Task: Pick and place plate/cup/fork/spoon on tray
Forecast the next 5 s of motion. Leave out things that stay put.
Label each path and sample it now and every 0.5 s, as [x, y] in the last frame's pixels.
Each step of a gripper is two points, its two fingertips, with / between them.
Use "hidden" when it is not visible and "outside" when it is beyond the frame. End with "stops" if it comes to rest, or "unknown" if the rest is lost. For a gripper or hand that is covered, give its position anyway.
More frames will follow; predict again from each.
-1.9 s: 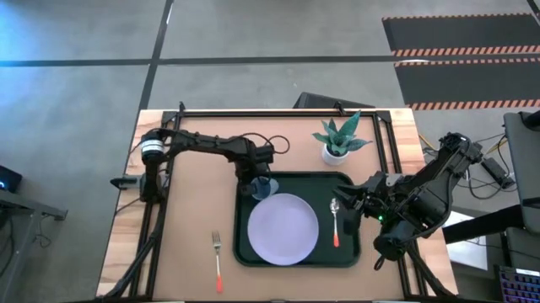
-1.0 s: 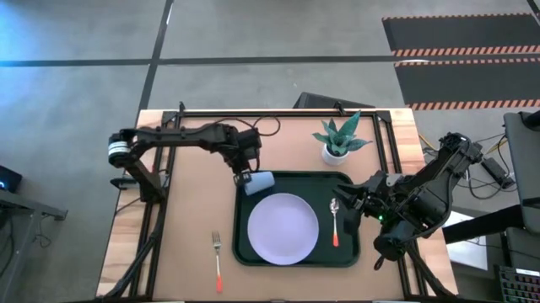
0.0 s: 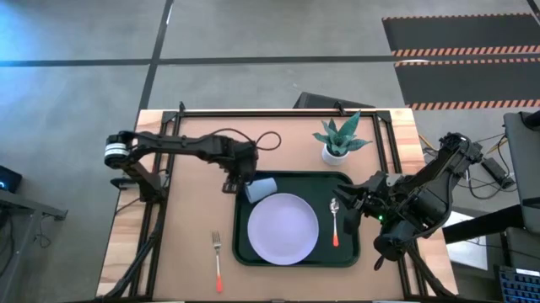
blue cup: [261, 189] [261, 189] [260, 187] [260, 185] [263, 183] [258, 184] [245, 191] [238, 187] [251, 177] [250, 182] [251, 186]
robot's left gripper: [245, 169]/[243, 177] [245, 175]/[244, 182] [245, 182]/[244, 186] [249, 181]/[247, 185] [259, 175]/[258, 179] [255, 177]/[255, 177] [244, 175]/[244, 175] [240, 174]/[240, 174] [254, 165]/[254, 165] [256, 173]/[256, 173] [257, 175]/[257, 175]

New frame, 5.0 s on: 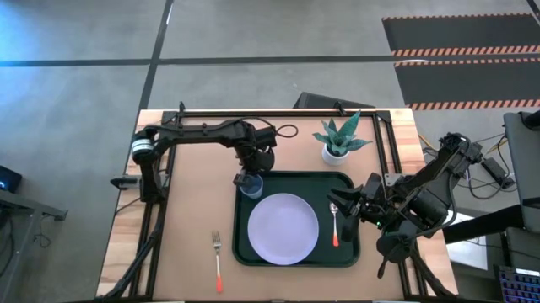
robot's left gripper: [257, 175]/[257, 175] [257, 175]/[257, 175] [260, 172]/[260, 172] [258, 172]/[257, 175] [257, 153]/[255, 160] [224, 146]/[226, 153] [198, 181]/[202, 185] [209, 202]/[215, 204] [217, 243]/[224, 244] [212, 265]/[220, 265] [213, 268]/[221, 268]
robot's right gripper: [328, 194]/[331, 190] [328, 194]/[331, 190] [328, 194]/[331, 190] [328, 194]/[331, 190] [328, 194]/[331, 190] [328, 194]/[331, 190] [328, 194]/[331, 190] [337, 185]/[340, 181] [350, 175]/[352, 170] [351, 180]/[352, 175] [351, 185]/[352, 180]

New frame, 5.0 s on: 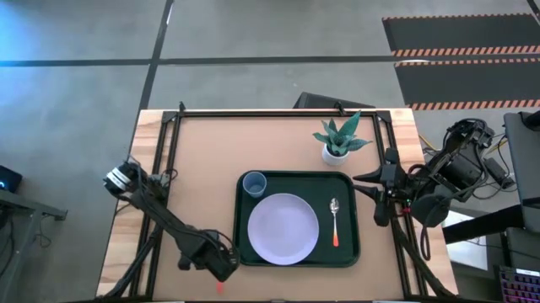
fork with orange handle: [219, 262] [221, 260] [221, 260] [226, 254] [252, 231] [293, 221] [309, 217] [310, 215] [295, 225] [281, 230] [279, 230]
robot's left gripper: [213, 268]/[221, 268] [222, 262]/[229, 261] [219, 262]/[224, 262] [225, 256]/[225, 256] [248, 225]/[248, 225] [293, 211]/[293, 211] [319, 215]/[319, 215] [312, 212]/[312, 212] [298, 221]/[298, 221] [283, 229]/[283, 229] [282, 229]/[282, 229]
robot's right gripper: [351, 185]/[352, 180] [351, 185]/[352, 180] [351, 186]/[352, 181] [353, 185]/[354, 179] [353, 184]/[354, 179] [353, 184]/[354, 178] [353, 184]/[354, 178] [351, 186]/[352, 181] [351, 189]/[353, 184] [347, 195]/[349, 190] [346, 196]/[348, 191]

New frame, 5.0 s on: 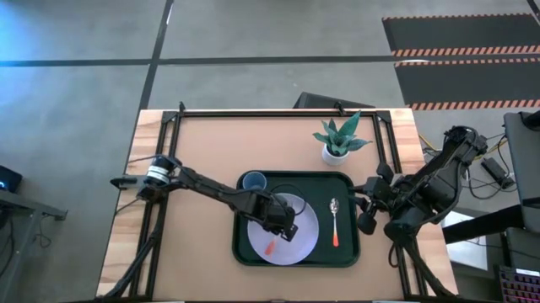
fork with orange handle: [279, 230] [281, 230] [290, 232] [290, 232] [290, 232] [290, 232] hidden hidden hidden hidden [284, 231]
robot's left gripper: [282, 229]/[282, 229] [284, 230]/[284, 230] [288, 229]/[290, 231] [275, 176]/[276, 179] [202, 144]/[203, 147] [182, 143]/[183, 146] [180, 143]/[181, 147] [170, 138]/[171, 141] [167, 137]/[167, 140] [165, 139]/[165, 142] [153, 138]/[152, 142]
robot's right gripper: [346, 196]/[348, 191] [346, 196]/[348, 191] [346, 196]/[348, 191] [342, 212]/[344, 207] [296, 232]/[299, 230] [274, 234]/[281, 230] [292, 239]/[301, 240] [288, 241]/[296, 243] [282, 226]/[290, 230] [287, 233]/[295, 237] [282, 229]/[290, 233]

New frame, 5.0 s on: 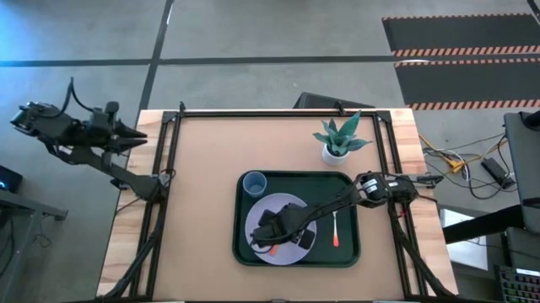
fork with orange handle: [284, 231] [285, 232] [293, 231] [310, 227] [330, 226] [329, 226] [328, 226] [325, 223] stops
robot's right gripper: [282, 229]/[290, 233] [290, 234]/[290, 234] [292, 225]/[292, 225] [311, 223]/[311, 223] [337, 221]/[337, 221] [330, 226]/[330, 226] [327, 226]/[327, 226] [324, 221]/[324, 221] stops

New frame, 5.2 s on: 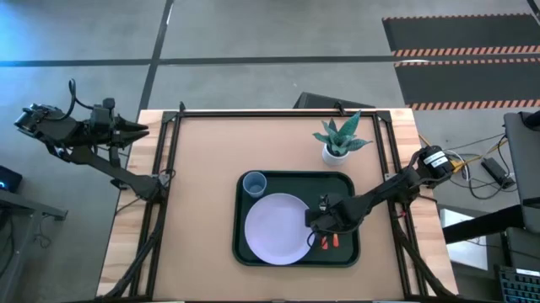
blue cup: [255, 184] [255, 184] [255, 184] [255, 184] [255, 184] [255, 184] [255, 184] [255, 184] [255, 184] [255, 184] [245, 180]
fork with orange handle: [324, 221] [323, 221] [324, 221] [325, 221] [325, 221] [325, 221] [325, 221] [325, 221] [325, 221] [325, 221] [315, 215]
lavender plate: [280, 229] [280, 229] [280, 229] [280, 229] [280, 229] [280, 229] [280, 229] [280, 229] [280, 229] [280, 229] [270, 224]
spoon with orange handle: [335, 222] [335, 222] [335, 222] [335, 222] [335, 222] [335, 222] [335, 222] [335, 222] [335, 222] [335, 222] [325, 216]
robot's left gripper: [153, 129]/[153, 133] [153, 129]/[153, 133] [153, 129]/[153, 133] [153, 129]/[153, 133] [156, 130]/[157, 133] [172, 143]/[173, 145] [215, 170]/[215, 170] [240, 177]/[240, 177] [242, 183]/[242, 183] [246, 183]/[246, 183] [231, 182]/[231, 182]
robot's right gripper: [324, 221]/[324, 221] [322, 221]/[324, 221] [321, 220]/[325, 220] [314, 185]/[316, 185] [322, 164]/[323, 163] [326, 158]/[326, 158] [329, 143]/[329, 143] [339, 126]/[339, 126] [343, 120]/[343, 120] stops

